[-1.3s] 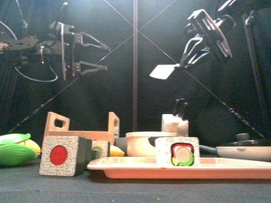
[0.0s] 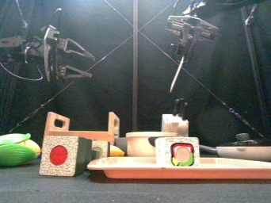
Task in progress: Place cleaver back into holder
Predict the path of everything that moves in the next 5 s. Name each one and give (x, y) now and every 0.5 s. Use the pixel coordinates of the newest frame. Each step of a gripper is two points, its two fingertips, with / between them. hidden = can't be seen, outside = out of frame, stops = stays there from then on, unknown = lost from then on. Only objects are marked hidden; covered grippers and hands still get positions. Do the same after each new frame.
toy cleaver with black handle: (178, 71) (177, 84) (174, 89) (173, 93) (173, 95) (173, 97) (173, 98) (170, 100) (168, 101) (168, 104) (166, 111)
left gripper: (95, 59)/(92, 76) (94, 61)/(91, 78) (93, 62)/(90, 79) (93, 63)/(90, 79) (93, 63)/(90, 79) (93, 63)/(90, 79) (93, 63)/(90, 79) (91, 63)/(88, 79) (88, 62)/(85, 78) stops
right gripper: (181, 56)/(185, 56) (180, 67)/(183, 67) (176, 71)/(180, 72) (175, 75)/(179, 75) (175, 77)/(179, 78) (174, 78)/(178, 79) (174, 79)/(178, 80) (170, 82)/(174, 83) (166, 85)/(170, 85) (165, 85)/(172, 86) (162, 87)/(172, 87)

